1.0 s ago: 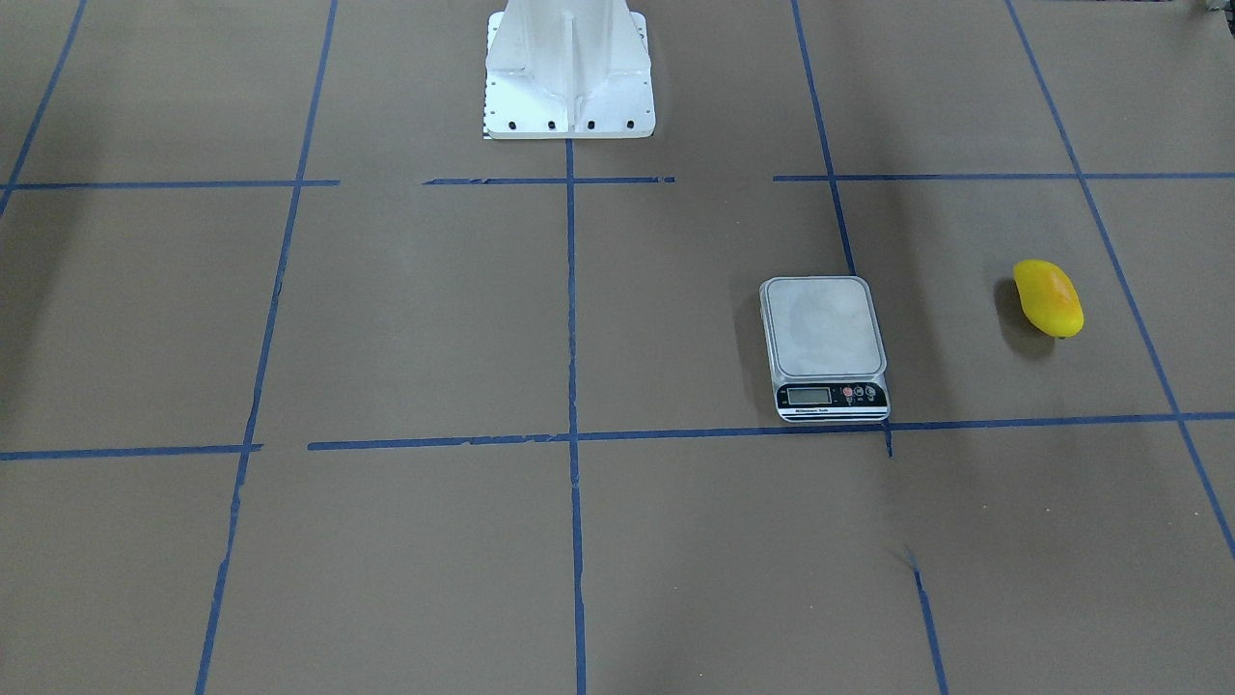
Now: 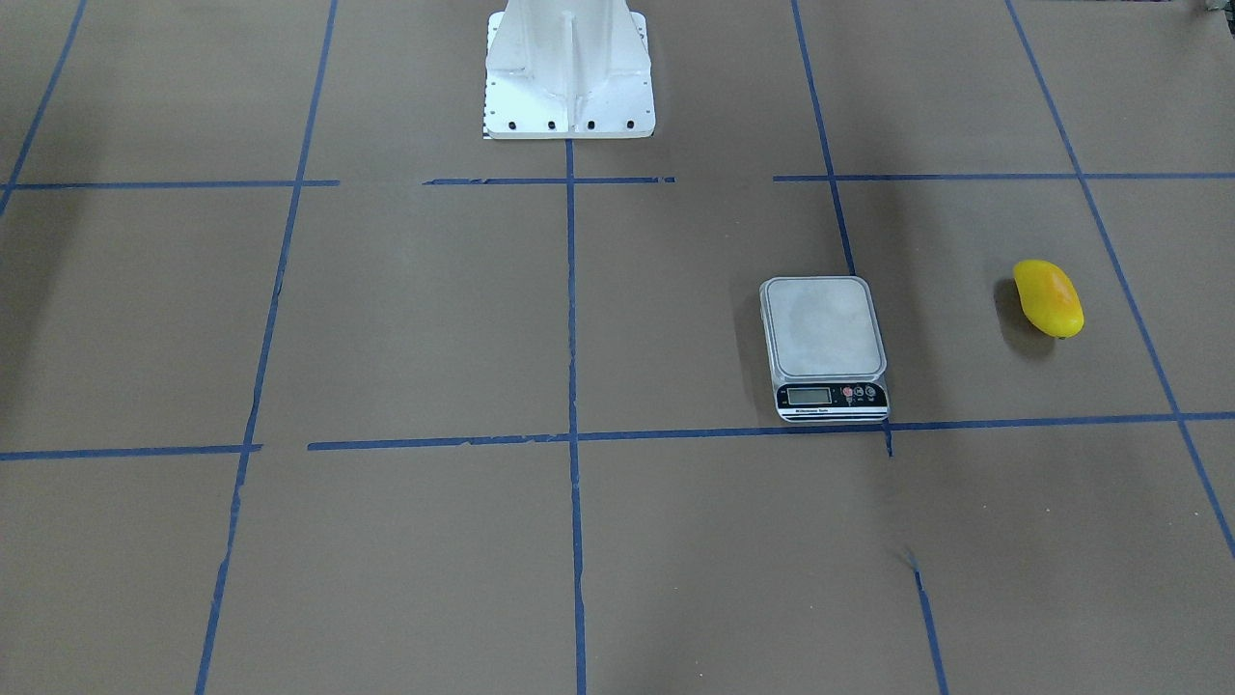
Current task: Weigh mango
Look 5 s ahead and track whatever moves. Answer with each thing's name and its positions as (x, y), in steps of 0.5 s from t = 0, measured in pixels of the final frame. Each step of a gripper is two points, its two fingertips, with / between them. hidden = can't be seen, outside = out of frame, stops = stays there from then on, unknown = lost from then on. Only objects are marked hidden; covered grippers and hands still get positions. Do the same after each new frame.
yellow mango: (1048, 297) (1048, 297) (1048, 297) (1048, 297) (1048, 295) (1047, 290) (1033, 272) (1008, 264) (925, 304) (843, 319) (841, 321)
robot's left gripper: outside (1226, 282)/(1161, 283) (1123, 296)/(1064, 301) (1088, 304)/(1030, 307) (1070, 304)/(1016, 307) (1056, 293)/(1018, 292) (1049, 265)/(1011, 264) (1012, 281)/(970, 281) (905, 320)/(862, 326) (854, 324)/(813, 329) (851, 329)/(811, 333)

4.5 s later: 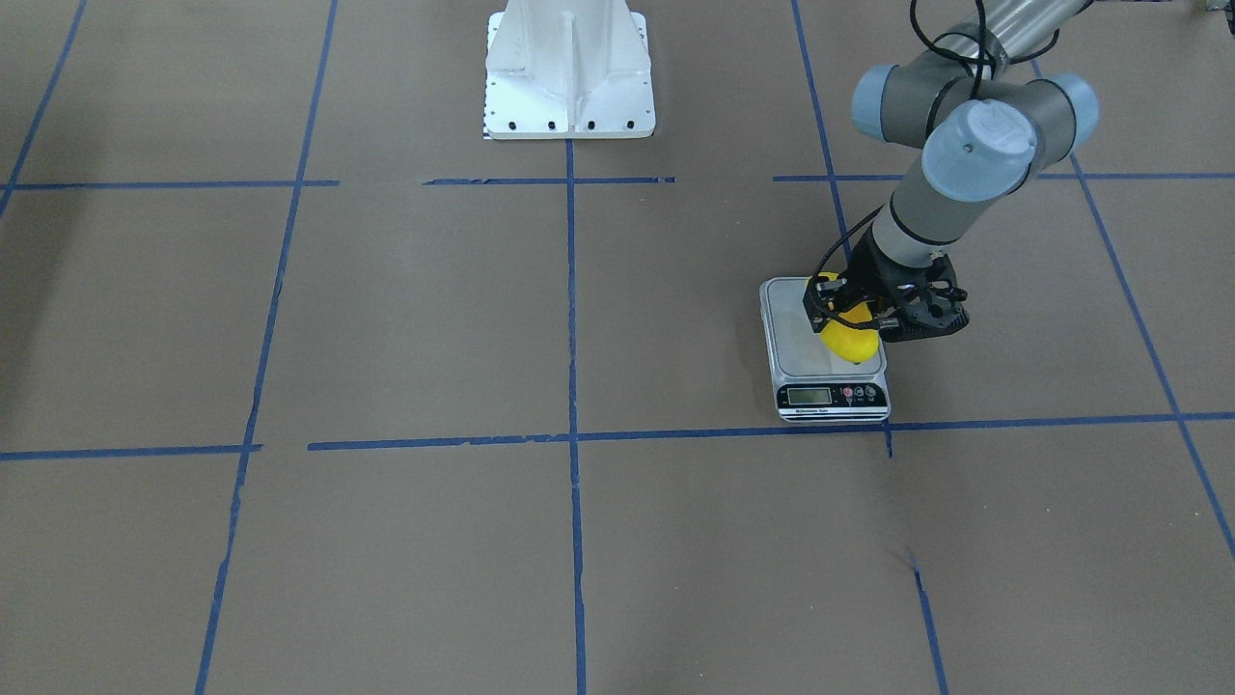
robot's left gripper: (854, 324)/(813, 329) (851, 329)/(811, 333) (873, 325)/(810, 331) (955, 300)/(884, 305) (1187, 275)/(1103, 274) outside outside stops

